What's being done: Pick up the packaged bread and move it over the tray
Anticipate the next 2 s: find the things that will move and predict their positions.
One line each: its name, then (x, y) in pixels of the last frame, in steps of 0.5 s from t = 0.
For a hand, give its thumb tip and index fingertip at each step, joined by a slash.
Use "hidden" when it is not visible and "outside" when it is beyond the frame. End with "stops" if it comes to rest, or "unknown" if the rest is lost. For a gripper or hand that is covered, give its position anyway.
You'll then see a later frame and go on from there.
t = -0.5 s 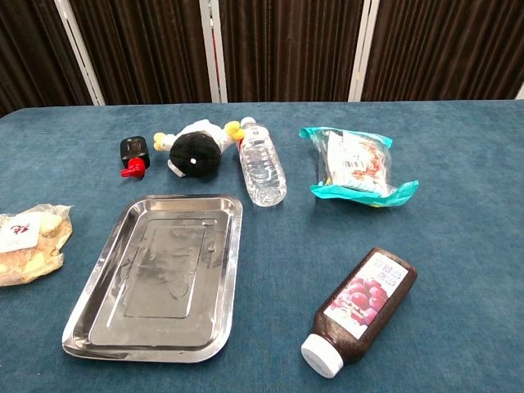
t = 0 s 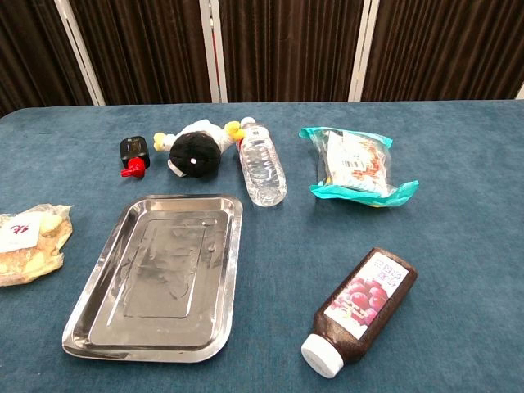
packaged bread in clear bag: (30, 244) (30, 244) (26, 245) (44, 210) (85, 195)
left robot hand: outside (0, 262)/(5, 181) (11, 268)/(23, 208) (31, 231)/(35, 168) (77, 214)/(79, 150)

